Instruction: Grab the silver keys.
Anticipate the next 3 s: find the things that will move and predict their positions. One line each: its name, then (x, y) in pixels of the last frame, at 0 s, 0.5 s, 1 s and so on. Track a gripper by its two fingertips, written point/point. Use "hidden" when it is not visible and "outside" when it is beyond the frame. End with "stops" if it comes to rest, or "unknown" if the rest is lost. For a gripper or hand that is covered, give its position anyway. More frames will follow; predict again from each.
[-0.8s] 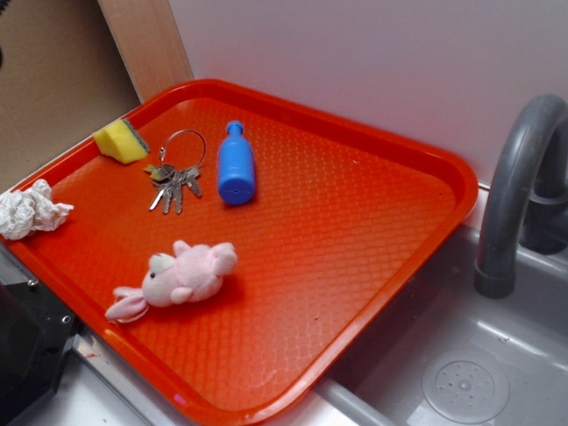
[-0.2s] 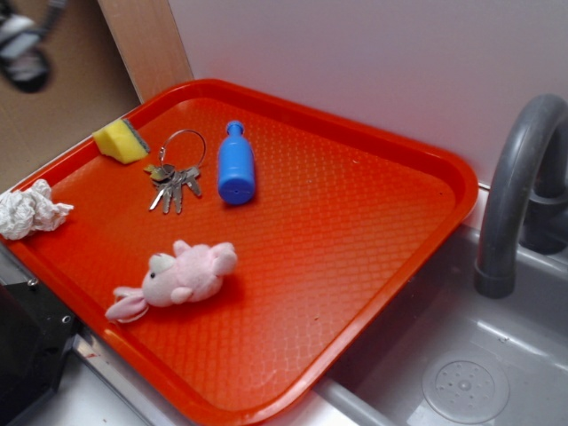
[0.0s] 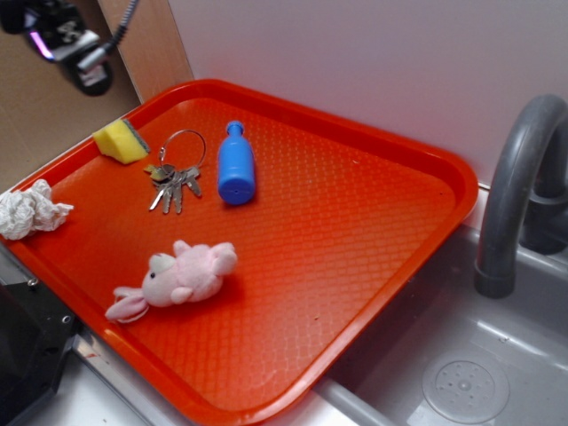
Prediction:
silver keys on a ring: (176, 174) (176, 174) (176, 174) (176, 174) (175, 174) (173, 173) (114, 123)
robot's right gripper: (57, 57)/(92, 80) (136, 103)/(163, 125) (155, 133)/(182, 163) (154, 146)/(182, 180) (157, 160)/(173, 177) (160, 164)/(169, 173) (89, 104)/(101, 108)

